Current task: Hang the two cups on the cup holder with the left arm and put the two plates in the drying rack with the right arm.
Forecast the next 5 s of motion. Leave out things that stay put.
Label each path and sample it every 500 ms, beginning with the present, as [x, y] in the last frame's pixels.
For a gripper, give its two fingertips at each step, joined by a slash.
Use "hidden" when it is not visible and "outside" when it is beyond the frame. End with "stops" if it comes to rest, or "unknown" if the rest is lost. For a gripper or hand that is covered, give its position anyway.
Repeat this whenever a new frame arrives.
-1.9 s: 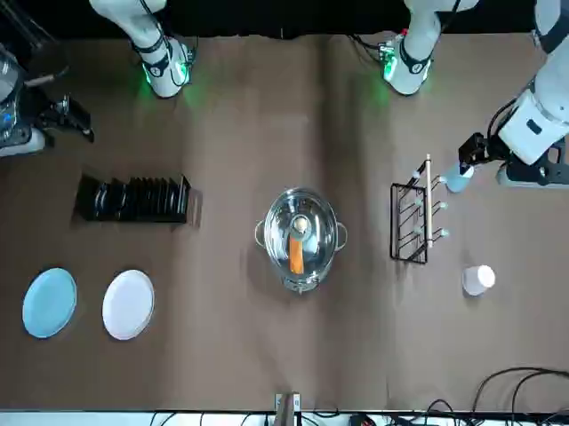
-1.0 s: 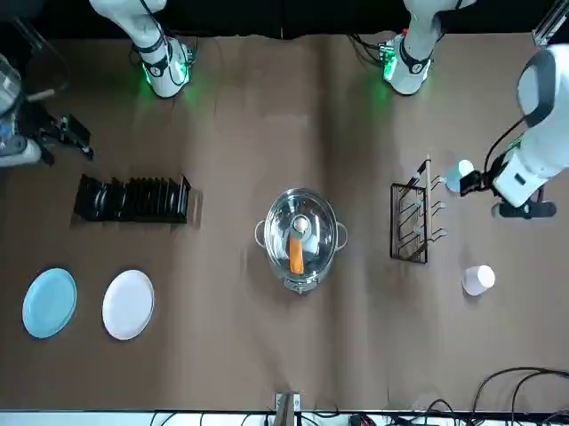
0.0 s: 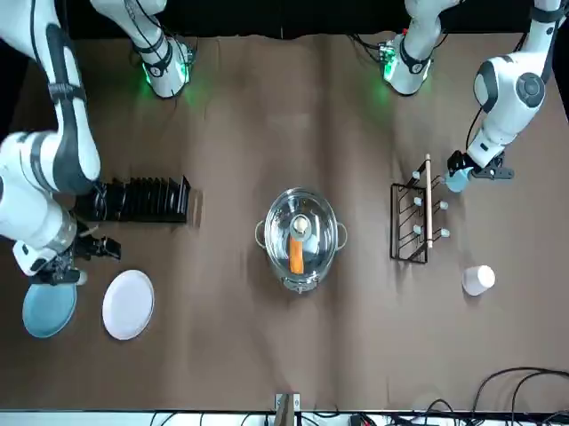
light blue cup: [459, 177] [458, 177] [456, 178] [455, 178] [461, 178] [481, 182] [471, 187] [459, 193] [451, 198] [448, 201] [439, 206]
light blue plate: [50, 303] [50, 303] [50, 303] [50, 303] [50, 303] [50, 303] [52, 285] [55, 267] [54, 240] [53, 204] [61, 196]
left gripper: [119, 259]/[117, 250] [103, 284]/[100, 276] [61, 290]/[61, 282] [36, 298]/[39, 287] [34, 293]/[37, 283] [36, 293]/[40, 283] [33, 280]/[35, 272] [29, 267]/[30, 261] [26, 245]/[26, 240] [37, 211]/[37, 206] [38, 206]/[38, 201]
right gripper: [450, 176]/[452, 167] [449, 176]/[452, 169] [447, 178]/[451, 171] [450, 178]/[453, 171] [454, 179]/[457, 173] [473, 189]/[474, 182] [463, 198]/[463, 191] [451, 207]/[450, 200] [443, 213]/[441, 206] [439, 215]/[437, 209] [441, 222]/[439, 215]

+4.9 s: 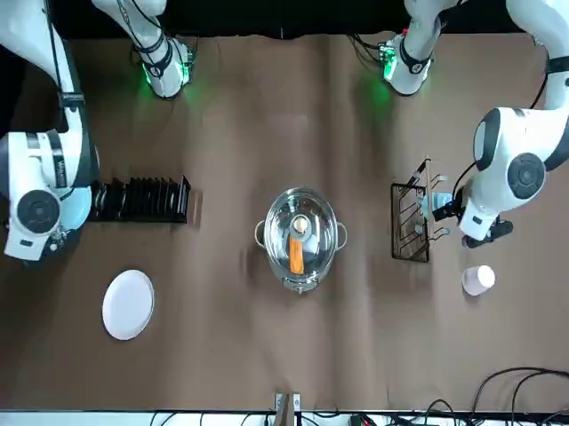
white cup: [478, 280] [478, 280] [478, 280] [478, 280] [478, 280] [481, 277] [486, 274] [483, 257] [460, 235] [453, 227] [450, 229]
light blue plate: [59, 196] [76, 192] hidden hidden hidden hidden hidden [92, 193] stops
white plate: [128, 304] [128, 304] [128, 304] [128, 304] [128, 304] [128, 304] [128, 304] [128, 304] [129, 306] [130, 307] [119, 279]
left gripper: [36, 206]/[36, 201] [56, 208]/[56, 202] [71, 205]/[71, 200] [75, 206]/[75, 200] [76, 209]/[76, 202] [87, 230]/[88, 222] [106, 263]/[109, 255] [116, 290]/[119, 282] [112, 299]/[115, 292] [108, 299]/[110, 293] [93, 274]/[93, 268]
right gripper: [435, 220]/[433, 213] [481, 238]/[480, 229] [471, 269]/[471, 260] [469, 280]/[469, 270] [471, 282]/[471, 274] [476, 282]/[474, 274] [481, 280]/[480, 272] [482, 266]/[480, 260] [461, 248]/[457, 241] [451, 240]/[448, 233] [446, 241]/[443, 234]

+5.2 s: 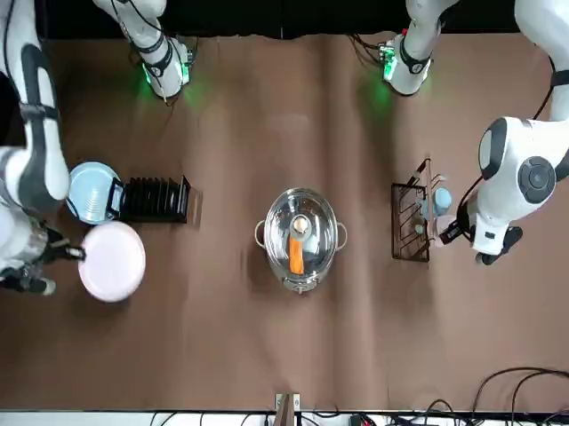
white plate: [112, 261] [79, 212] [79, 189] [97, 181] hidden hidden hidden hidden [112, 193] stops
left gripper: [84, 258]/[84, 253] [62, 213]/[62, 208] [62, 193]/[62, 187] [77, 186]/[77, 181] [90, 190]/[90, 185] [100, 195]/[100, 189] [102, 199]/[102, 193] [108, 206]/[107, 198] [127, 216]/[125, 207] [119, 219]/[119, 207] [108, 196]/[107, 185]
right gripper: [444, 243]/[440, 236] [441, 246]/[437, 239] [453, 256]/[449, 246] [470, 236]/[467, 224] [476, 203]/[475, 192] [480, 177]/[479, 166] [479, 170]/[478, 161] stops

